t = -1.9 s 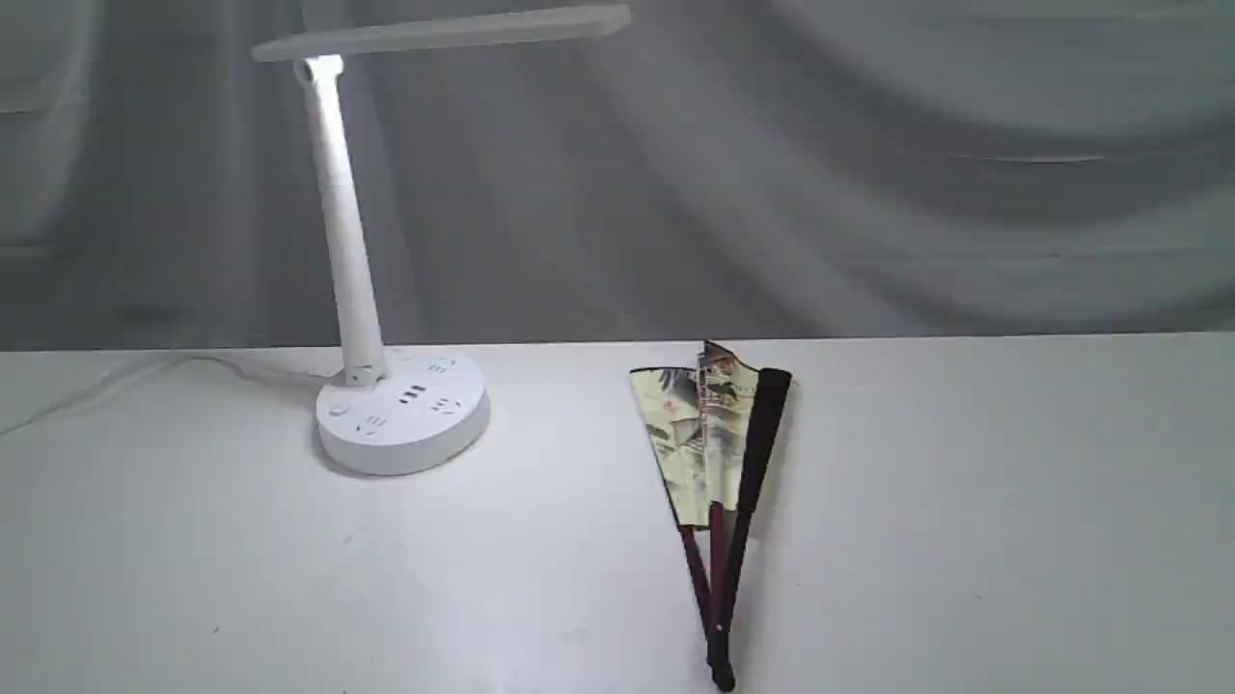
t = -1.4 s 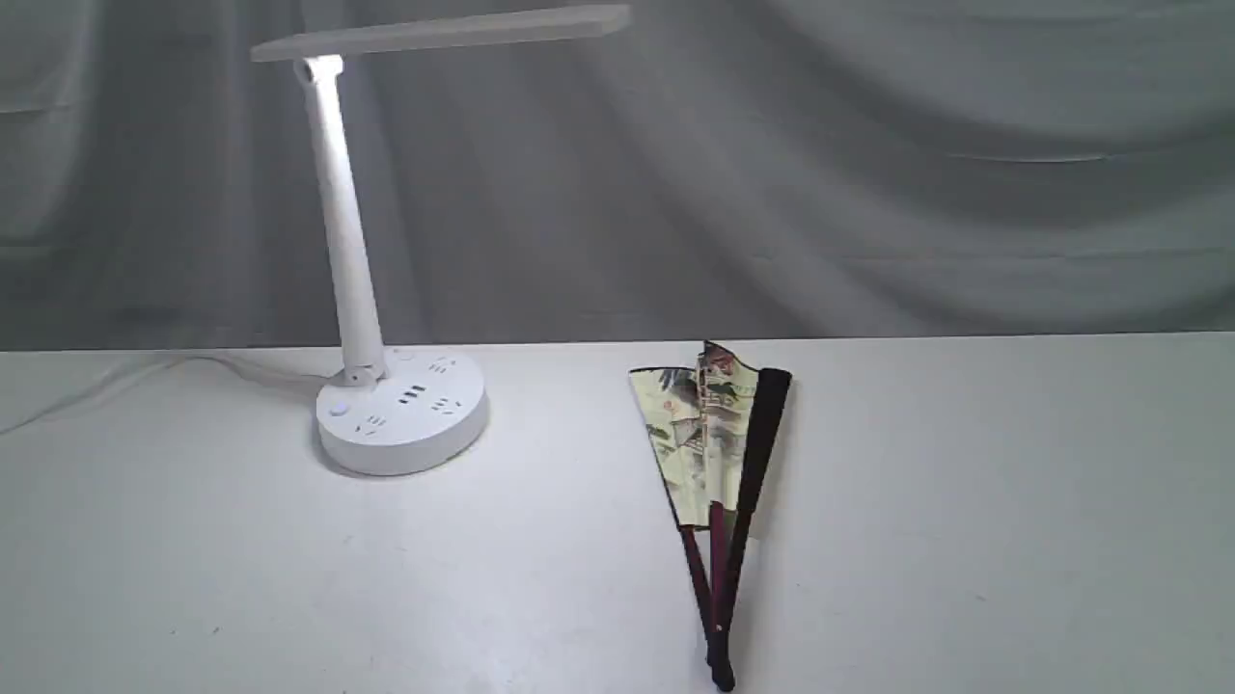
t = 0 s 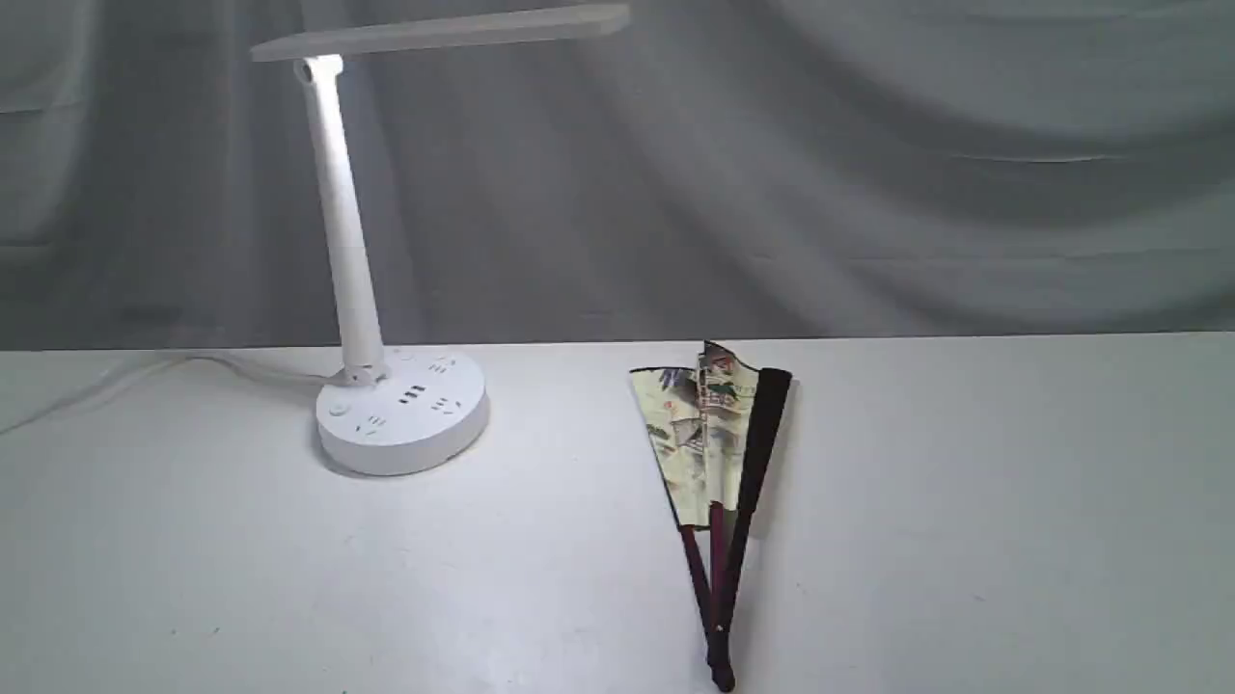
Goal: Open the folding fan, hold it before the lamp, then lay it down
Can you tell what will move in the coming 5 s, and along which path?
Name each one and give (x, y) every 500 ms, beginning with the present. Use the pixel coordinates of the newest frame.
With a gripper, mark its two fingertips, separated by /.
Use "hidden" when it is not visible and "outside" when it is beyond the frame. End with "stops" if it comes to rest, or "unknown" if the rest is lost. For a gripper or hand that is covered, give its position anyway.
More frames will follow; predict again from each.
robot's left gripper: outside outside outside outside outside (56, 448)/(62, 448) (179, 456)/(184, 456) (268, 504)/(272, 505) (281, 541)/(285, 542) stops
robot's right gripper: outside outside outside (1232, 393)/(1232, 393) (1116, 383)/(1163, 387) (988, 419)/(1032, 425) (883, 450)/(941, 463) (847, 500)/(907, 523) (806, 478)/(855, 514) (781, 489)/(825, 529) (765, 499)/(807, 542)

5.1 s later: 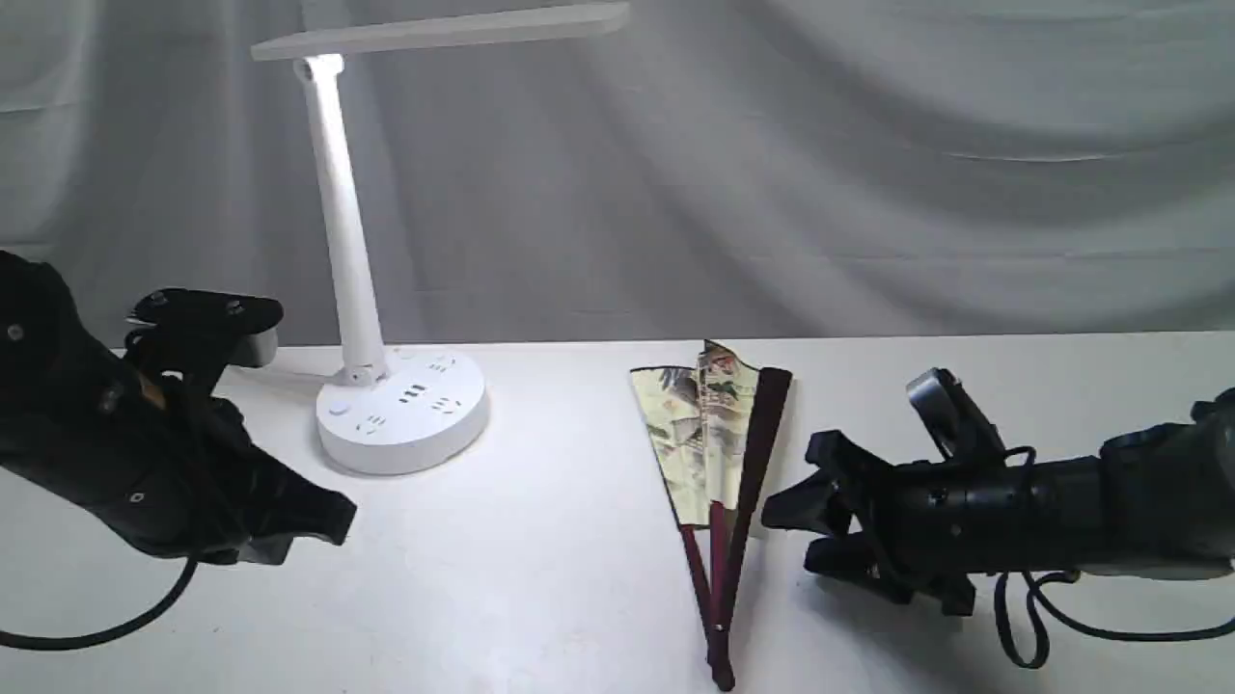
painted folding fan: (714, 467) (714, 467) (700, 463) (700, 463) (695, 462) (670, 456) (669, 436) (725, 420) (780, 404) (796, 374) (794, 397)
robot's left gripper: (284, 548)/(288, 549) (324, 522)/(329, 523) (339, 549)/(343, 549) (338, 551)/(343, 551) (337, 554)/(342, 554) (337, 554)/(342, 554) (337, 554)/(342, 554) (341, 543)/(345, 543) (354, 541)/(359, 541) (359, 544)/(364, 544) (525, 449)/(529, 451)
robot's right gripper: (763, 515)/(804, 558) (749, 477)/(787, 519) (699, 469)/(738, 507) (695, 468)/(735, 509) (692, 479)/(724, 510) (684, 485)/(690, 492) (696, 447)/(698, 453) (800, 487)/(802, 494) (842, 443)/(845, 450) (852, 390)/(855, 397) (848, 423)/(850, 430)

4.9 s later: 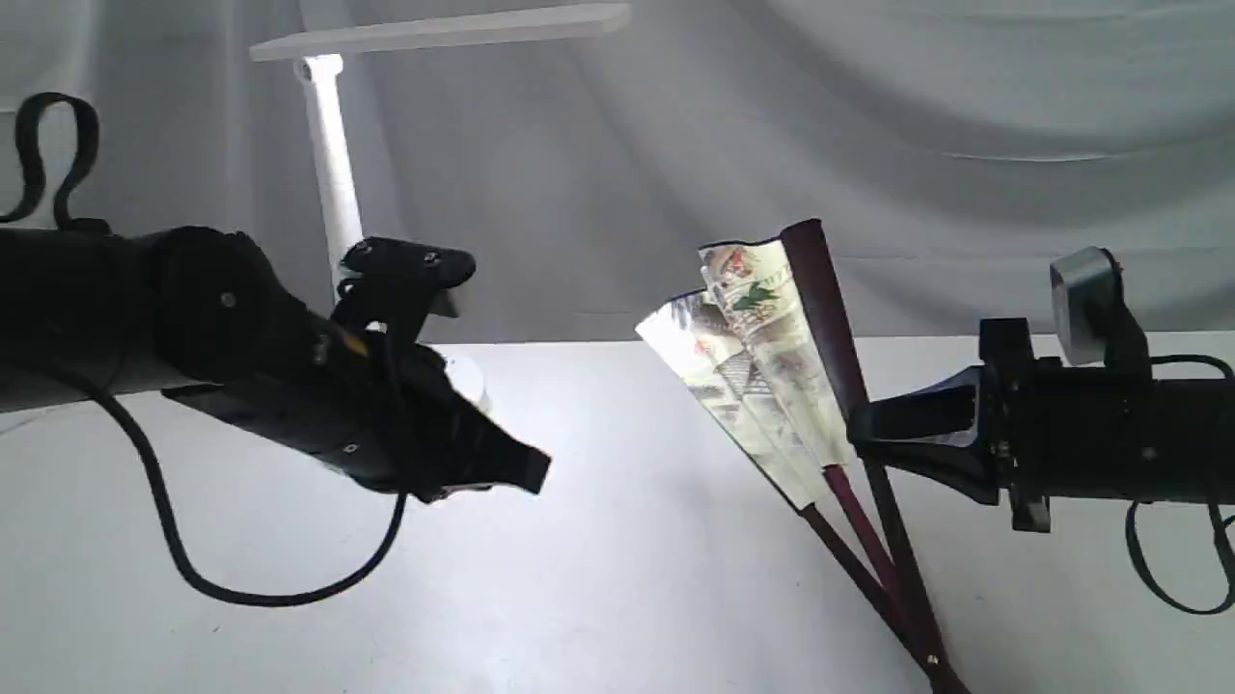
painted folding fan: (793, 399) (795, 387) (795, 386) (790, 390) (792, 390) (793, 389) (762, 391) (754, 393) (756, 412) (758, 436) (760, 460)
robot's left gripper: (495, 475)/(499, 477) (530, 419)/(534, 420) (493, 395)/(497, 396) (563, 420)/(577, 415) (665, 405)/(689, 374) (698, 395)/(704, 359) (712, 388)/(716, 353) (719, 380)/(720, 371) (726, 381)/(726, 379) (743, 416)/(743, 414) (721, 425)/(721, 423)
robot's right gripper: (848, 427)/(850, 434) (848, 417)/(850, 424) (848, 417)/(850, 423) (848, 430)/(850, 435) (850, 434)/(853, 439) (850, 434)/(853, 439) (818, 437)/(821, 441) (817, 438)/(820, 443) (813, 417)/(830, 442) (824, 381)/(846, 412) (842, 372)/(868, 402)

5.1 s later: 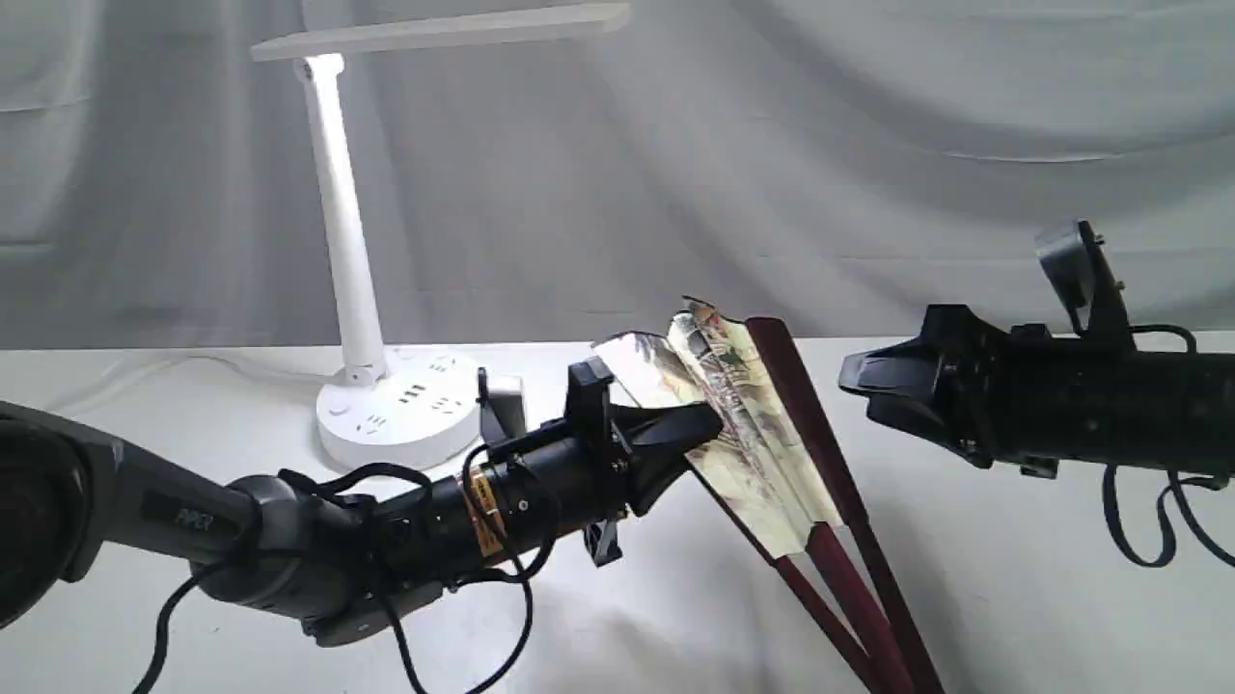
painted folding fan: (760, 465) (765, 473) (757, 480) (756, 483) (757, 485) (772, 470) (805, 431) (840, 393) (879, 375) (903, 370) (896, 363)
robot's left gripper: (721, 425)/(721, 424) (729, 439)/(729, 437) (729, 443)/(729, 441) (734, 455)/(734, 453) (735, 464)/(735, 463) (725, 439)/(725, 437) (702, 407)/(702, 405) (660, 365)/(660, 363) (677, 346)/(678, 345) stops
robot's right gripper: (843, 373)/(870, 403) (802, 392)/(818, 437) (798, 427)/(809, 465) (791, 434)/(800, 464) (793, 436)/(795, 444) (826, 419)/(827, 428) (920, 400)/(921, 409) (1040, 388)/(1040, 399) (1135, 405)/(1135, 417) (1223, 423)/(1222, 436) outside

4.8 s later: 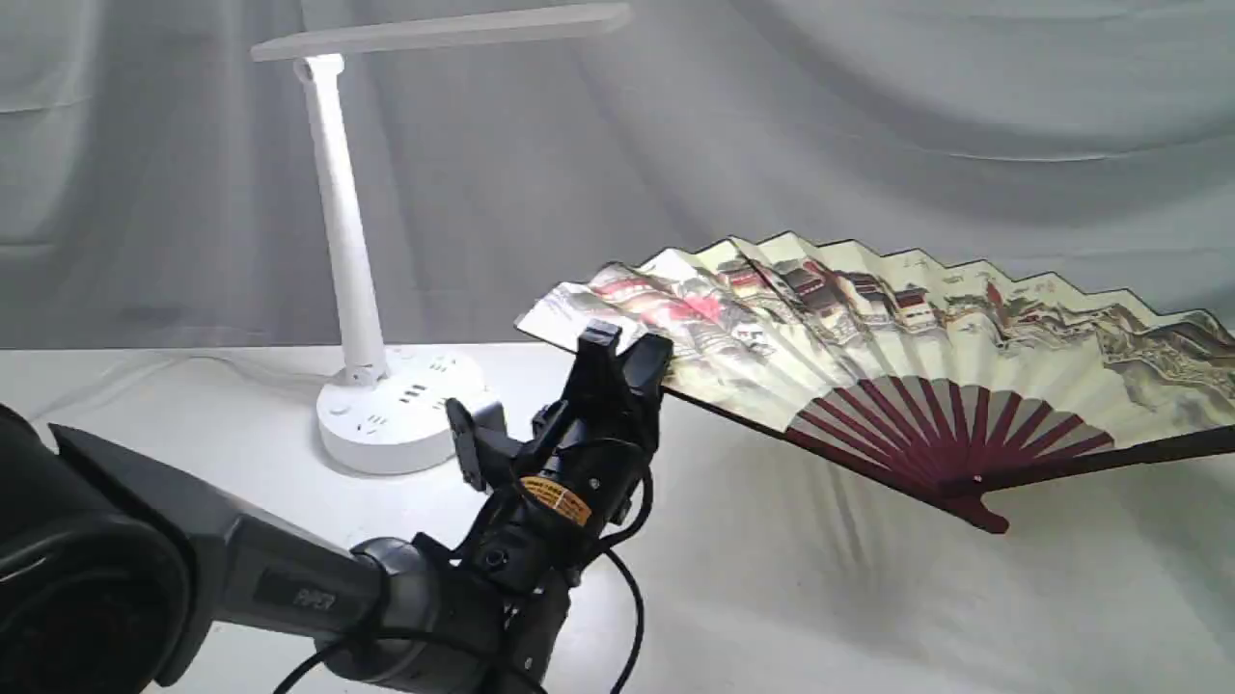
painted folding fan: (903, 360) (886, 366) (868, 372) (851, 378) (802, 343) (753, 308) (675, 272) (600, 237) (565, 211) (545, 198) (530, 192)
robot's left gripper: (661, 346)/(661, 344) (664, 352)/(664, 350) (652, 368)/(652, 365) (593, 384)/(592, 381) (518, 377)/(517, 374) (450, 351)/(449, 348) (368, 330)/(366, 326) (285, 302)/(282, 298) (238, 285)/(235, 281) (201, 242)/(198, 238) (181, 245)/(178, 241)
robot's right gripper: outside outside outside (1209, 434)/(1208, 448) (1132, 399)/(1131, 413) (1105, 302)/(1104, 317) (1050, 252)/(1050, 268) (999, 210)/(1000, 226) (967, 184)/(970, 200) (965, 152)/(967, 170) (935, 162)/(937, 180)

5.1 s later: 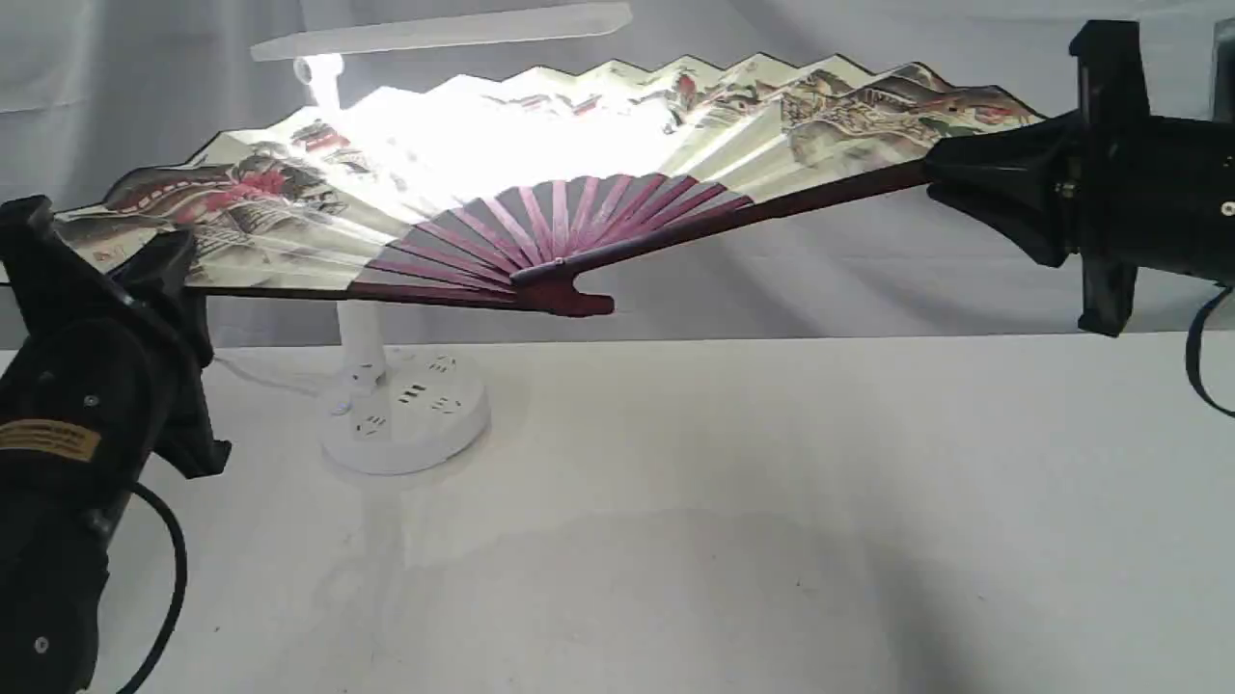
painted folding fan: (529, 193) (519, 195) (519, 187) (521, 166) (521, 162) (521, 162) (529, 190) (538, 217) (546, 245) (611, 293) (675, 331)
robot's left gripper: (181, 245)/(178, 241) (172, 247)/(169, 243) (169, 245)/(166, 241) (165, 237)/(162, 233) (165, 237)/(161, 232) (164, 237)/(161, 232) (162, 237)/(158, 233) (158, 255)/(154, 251) (212, 281)/(209, 276) (280, 303)/(279, 299) (337, 335)/(336, 332)
robot's right gripper: (935, 162)/(937, 180) (927, 163)/(930, 180) (926, 155)/(929, 173) (937, 121)/(940, 140) (937, 121)/(940, 140) (937, 121)/(939, 139) (936, 121)/(939, 139) (932, 118)/(934, 137) (945, 222)/(948, 240) (1030, 309)/(1033, 328) (1087, 357)/(1090, 376)

